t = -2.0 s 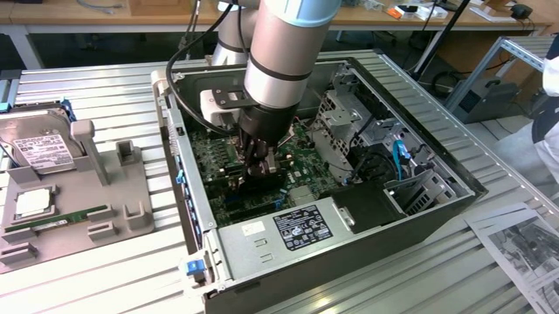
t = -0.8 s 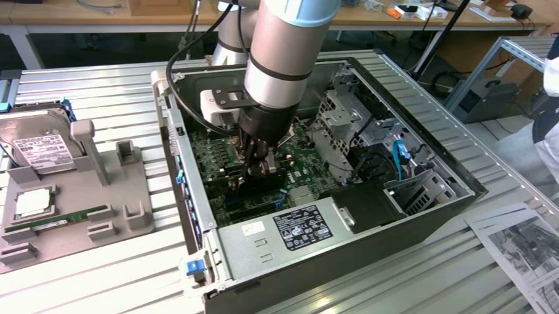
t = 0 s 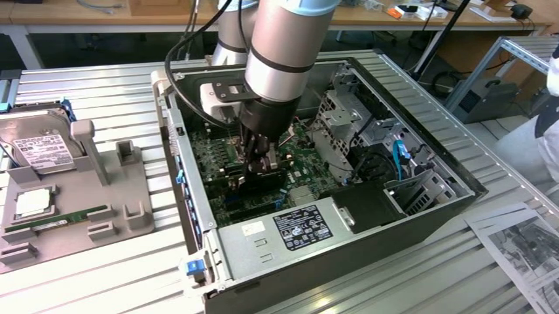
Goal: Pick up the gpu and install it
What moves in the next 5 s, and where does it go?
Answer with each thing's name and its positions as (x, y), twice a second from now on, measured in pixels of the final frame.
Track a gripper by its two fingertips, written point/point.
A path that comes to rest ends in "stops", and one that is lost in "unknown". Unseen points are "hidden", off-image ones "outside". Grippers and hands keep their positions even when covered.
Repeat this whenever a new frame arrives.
robot gripper: (258, 173)/(257, 170) (258, 170)/(257, 167) (258, 167)/(257, 165) (259, 165)/(258, 162) (259, 164)/(258, 162) (259, 164)/(258, 161) stops

